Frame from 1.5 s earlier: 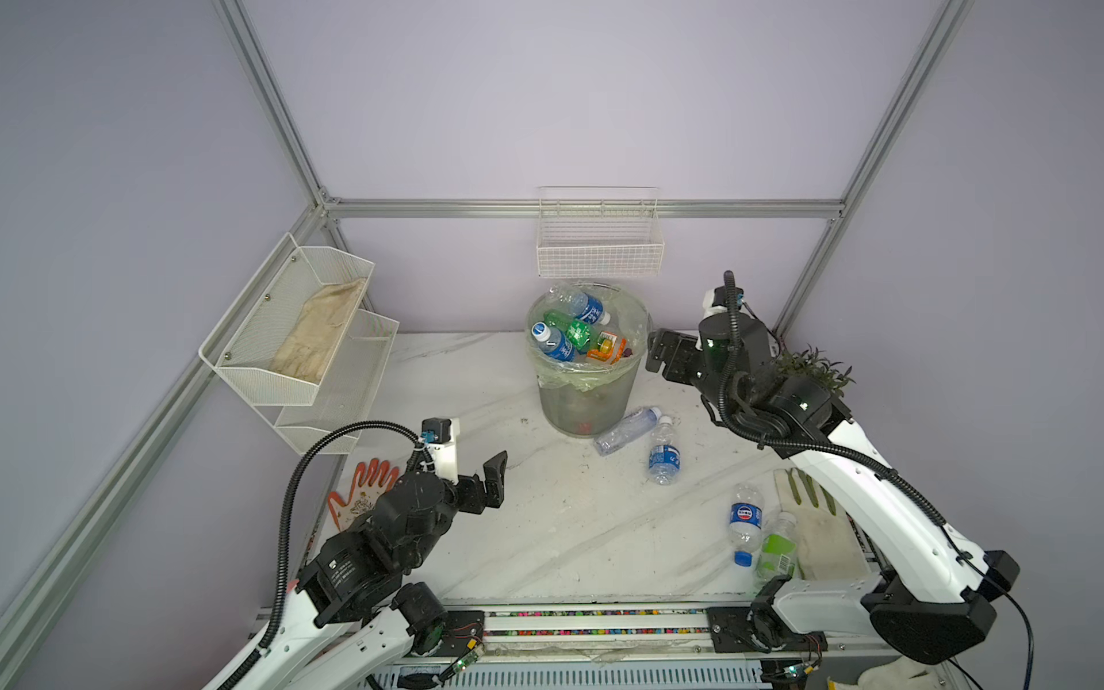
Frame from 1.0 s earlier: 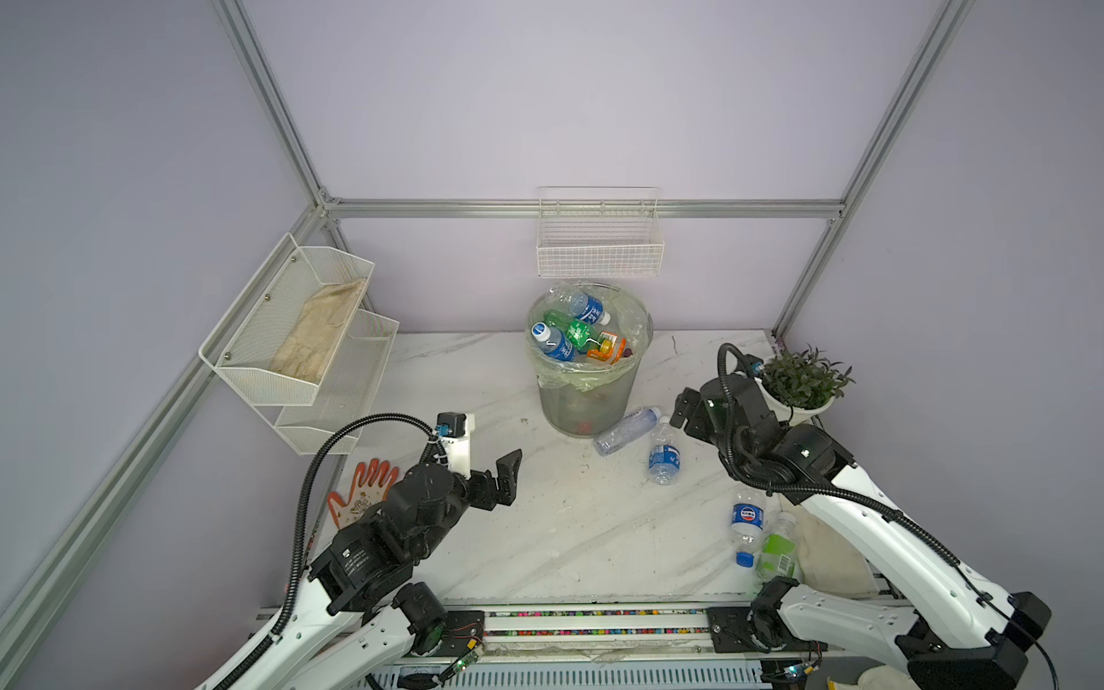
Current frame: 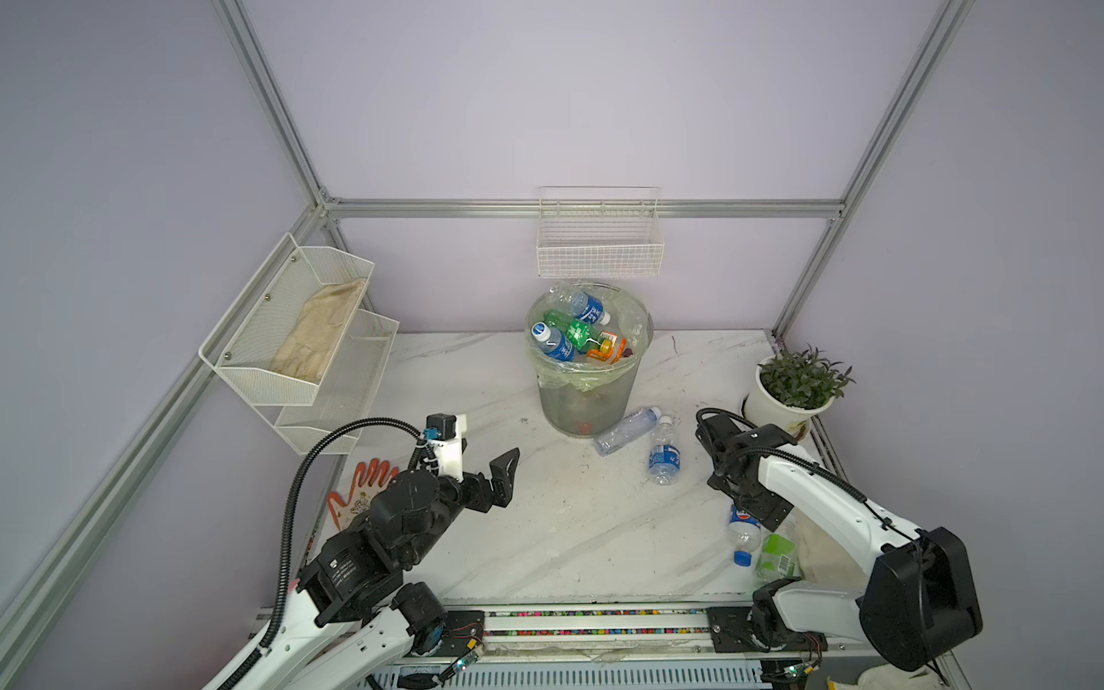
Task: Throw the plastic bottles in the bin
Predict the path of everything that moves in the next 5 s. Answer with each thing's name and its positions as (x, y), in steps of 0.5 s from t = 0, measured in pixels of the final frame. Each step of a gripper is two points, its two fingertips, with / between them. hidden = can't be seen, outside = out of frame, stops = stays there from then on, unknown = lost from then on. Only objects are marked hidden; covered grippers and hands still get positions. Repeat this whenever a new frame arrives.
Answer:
Pepsi bottle with blue cap: (745, 524) (739, 525) (734, 526) (728, 526) (728, 526) (728, 526) (728, 526) (728, 526) (729, 526) (732, 525) (724, 514)
robot's left gripper: (469, 441)/(519, 451) (463, 441)/(513, 451) (464, 441)/(514, 450) (465, 441)/(515, 450) (464, 441)/(515, 450) (466, 441)/(517, 450) (544, 464)/(589, 481) (640, 501)/(687, 521) (699, 496)/(748, 510) (712, 508)/(752, 520) (716, 507)/(734, 512)
robot's right gripper: (732, 488)/(775, 519) (726, 480)/(766, 510) (714, 483)/(751, 508) (710, 487)/(743, 510) (715, 467)/(750, 493) (726, 475)/(762, 503) (720, 477)/(756, 503) (758, 406)/(800, 442) (786, 399)/(832, 439) (795, 403)/(841, 445) (797, 408)/(844, 450)

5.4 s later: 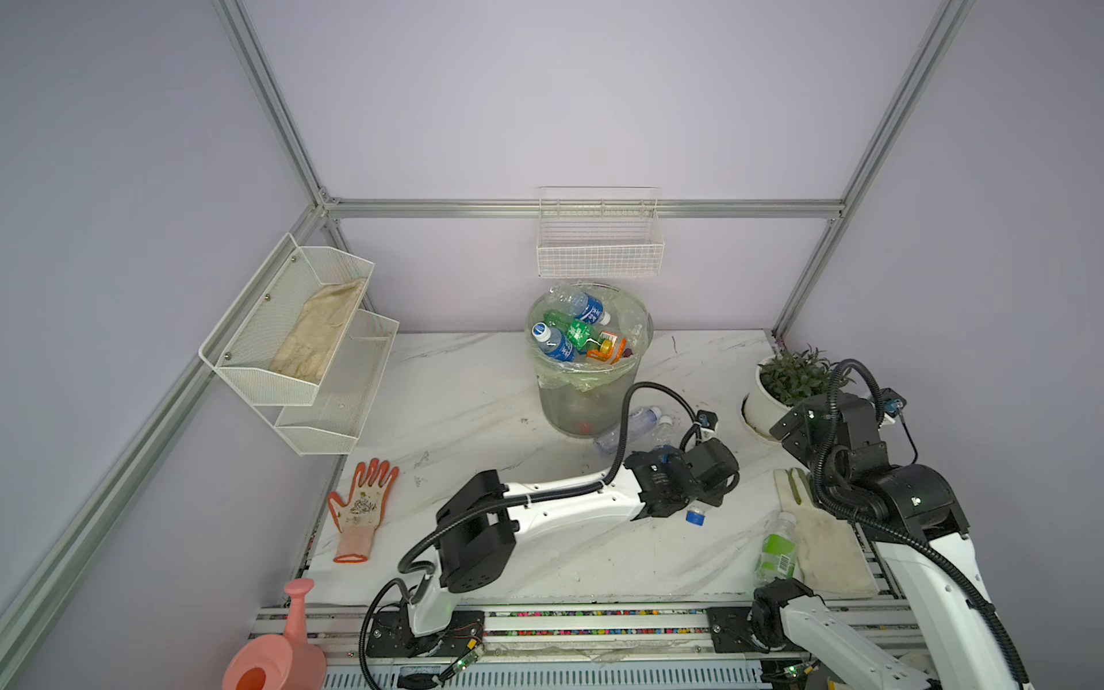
Pepsi bottle with blue cap: (709, 480) (653, 370) (582, 306) (612, 281) (597, 329) (583, 338) stops
robot's left gripper: (702, 466)/(720, 472) (647, 357)/(669, 367) (569, 289)/(594, 298) (593, 255)/(626, 267) (532, 231)/(600, 259) (486, 337)/(545, 358) (460, 408)/(511, 423) (452, 448)/(500, 461) (443, 471)/(491, 482) stops
robot's right gripper: (792, 415)/(839, 455) (778, 427)/(823, 460) (750, 427)/(792, 455) (744, 424)/(784, 450) (737, 427)/(776, 451) (713, 430)/(752, 452) (692, 427)/(730, 448) (677, 435)/(714, 452) (645, 452)/(684, 464) (638, 458)/(677, 469) (646, 456)/(673, 464)

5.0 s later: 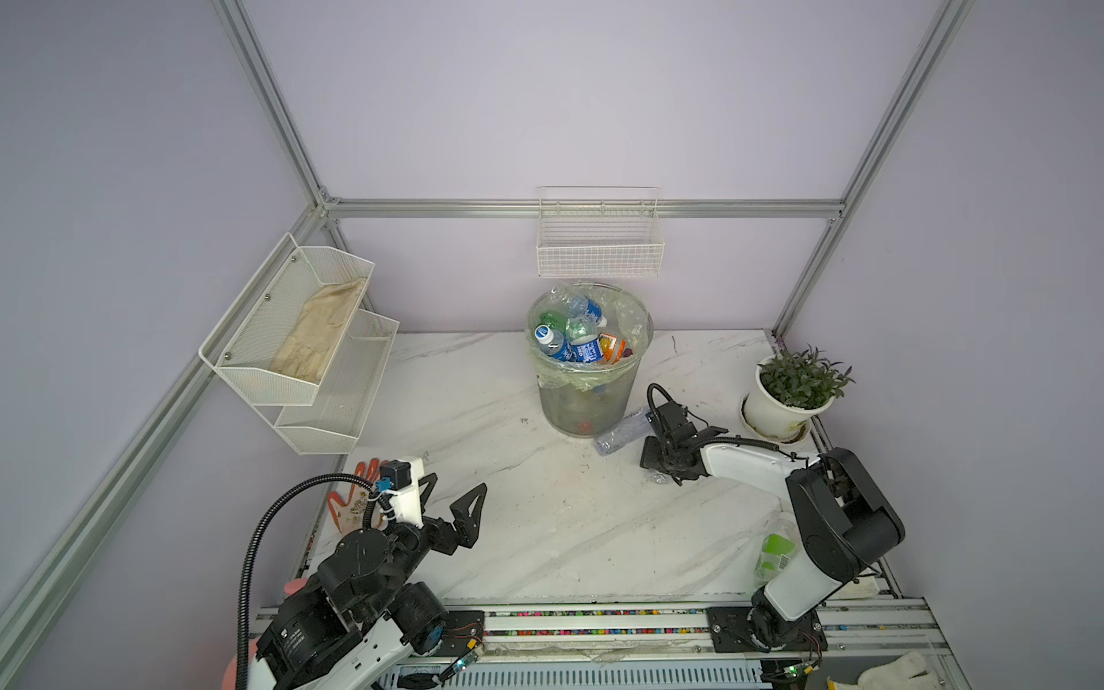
blue-label water bottle with white cap: (664, 450) (680, 414) (716, 329) (641, 325) (617, 326) (625, 328) stops
robot's left gripper: (439, 475)/(486, 486) (439, 475)/(486, 486) (439, 475)/(486, 486) (440, 476)/(487, 486) (442, 476)/(489, 487) (460, 473)/(507, 485) (520, 465)/(563, 489) (559, 462)/(596, 496) (590, 449)/(620, 481) (622, 439)/(645, 471) (620, 423)/(641, 454)
robot's right gripper: (646, 456)/(673, 464) (661, 424)/(684, 432) (687, 342)/(708, 350) (605, 300)/(643, 310) (611, 301)/(658, 311) (630, 328)/(677, 337) (664, 350)/(712, 361) (694, 376)/(742, 390) (713, 402)/(759, 420) (730, 407)/(775, 428) (731, 410)/(777, 431)

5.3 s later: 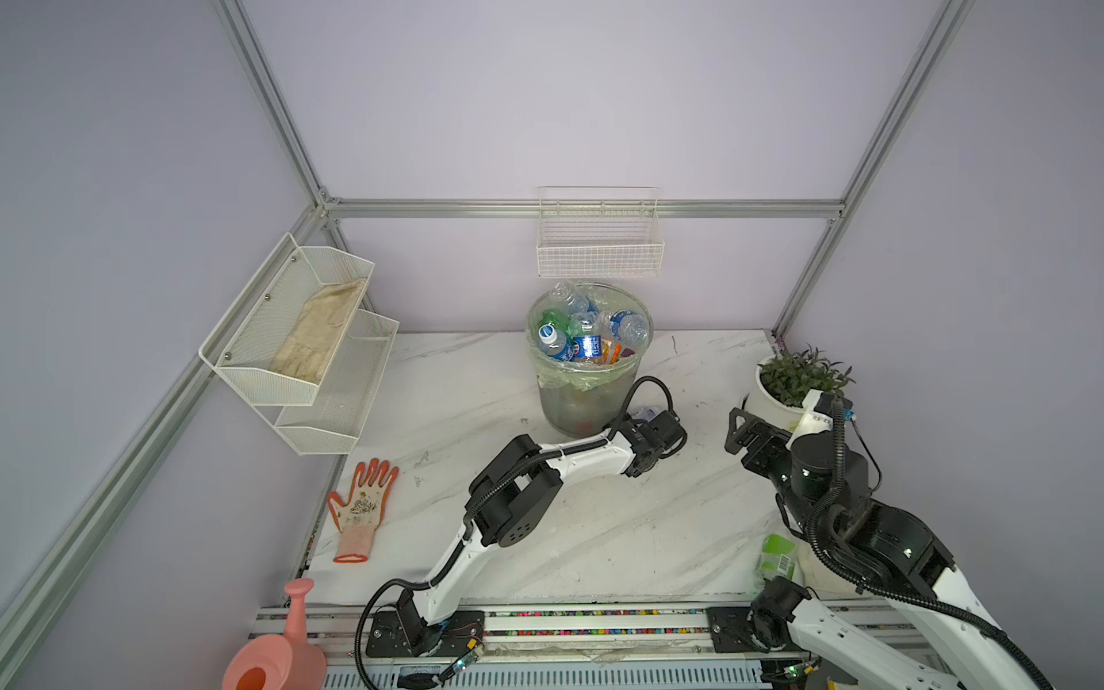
Pepsi bottle with blue cap: (583, 338) (583, 338) (583, 338) (583, 338) (583, 338) (583, 338) (583, 338) (583, 338) (594, 343) (604, 347) (604, 347)
clear bluish plastic bottle: (628, 430) (628, 430) hidden (685, 395) (671, 333) (651, 317) (630, 317) (610, 317) (604, 312) stops
robot's left gripper: (617, 422)/(637, 452) (618, 429)/(635, 453) (627, 441)/(636, 455) (652, 412)/(664, 426) (652, 357)/(668, 372) (602, 314)/(621, 326) (605, 312)/(621, 320) (587, 296)/(630, 307) (565, 262)/(621, 274) (546, 282)/(603, 297) (496, 318)/(555, 333)
robot's right gripper: (732, 411)/(777, 432) (734, 410)/(779, 432) (741, 410)/(785, 434) (809, 414)/(849, 446) (817, 418)/(857, 453) (801, 418)/(842, 451) (795, 419)/(836, 450) (796, 421)/(836, 451) (792, 422)/(833, 453) (780, 421)/(823, 450) (724, 414)/(773, 432)

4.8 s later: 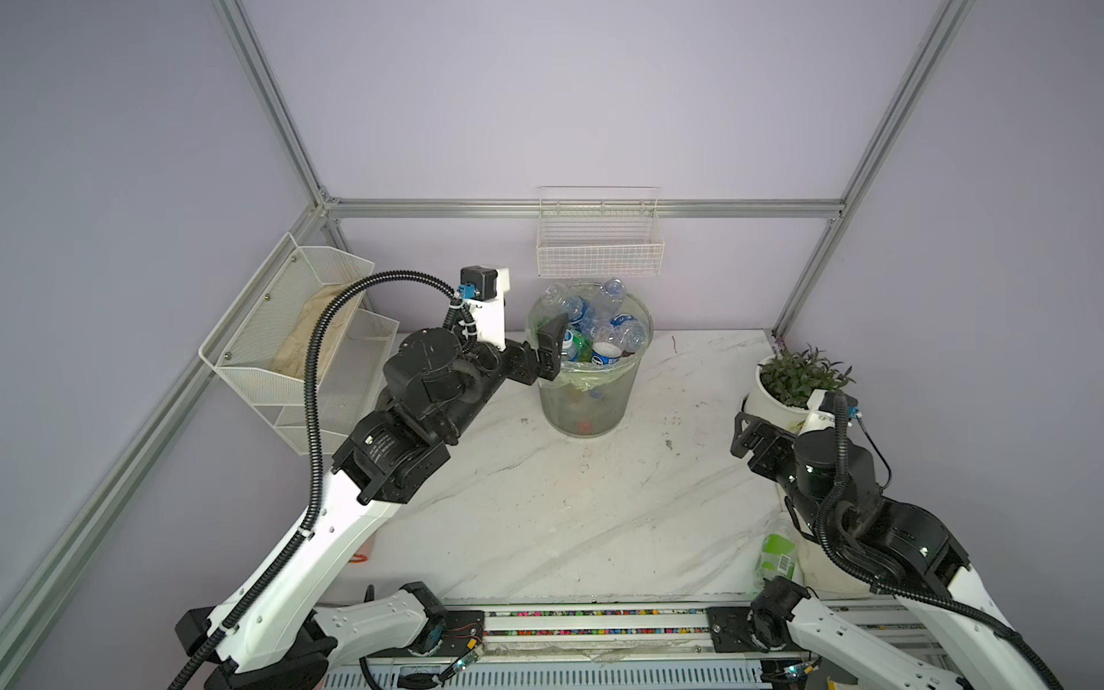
robot's left gripper: (505, 300)/(566, 316) (476, 355)/(534, 367) (448, 401)/(503, 407) (425, 419)/(478, 417) (414, 435)/(465, 429) (410, 451)/(459, 441) (402, 456)/(452, 444) (397, 461)/(448, 447) (392, 480)/(441, 463) (398, 470)/(444, 458) (401, 453)/(447, 439)
robot's right gripper: (737, 416)/(785, 437) (713, 411)/(761, 425) (717, 418)/(764, 435) (714, 425)/(763, 439) (711, 419)/(761, 432) (704, 431)/(753, 442) (719, 436)/(767, 452) (732, 437)/(780, 459) (741, 432)/(787, 456) (744, 426)/(789, 451) (741, 424)/(786, 447)

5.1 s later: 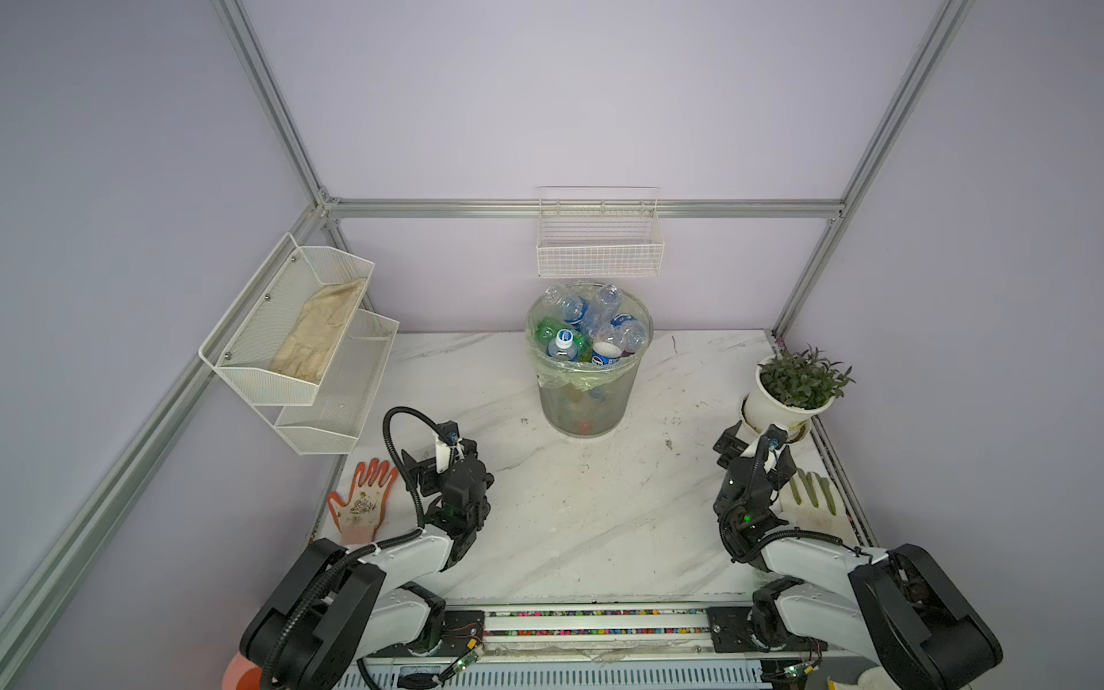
robot's left gripper: (403, 450)/(449, 436) (417, 435)/(461, 426) (408, 433)/(453, 420) (410, 434)/(455, 421) (416, 430)/(462, 420) (421, 428)/(467, 422) (415, 430)/(460, 425) (416, 421)/(460, 417) (418, 432)/(461, 429) (415, 432)/(459, 427) (417, 425)/(461, 419)
robot's right gripper: (741, 423)/(785, 446) (740, 417)/(785, 440) (752, 425)/(794, 450) (764, 437)/(801, 468) (711, 423)/(753, 432) (693, 419)/(735, 422) (702, 396)/(744, 403) (709, 393)/(751, 403) (703, 405)/(746, 411) (708, 390)/(749, 397) (701, 396)/(742, 400)

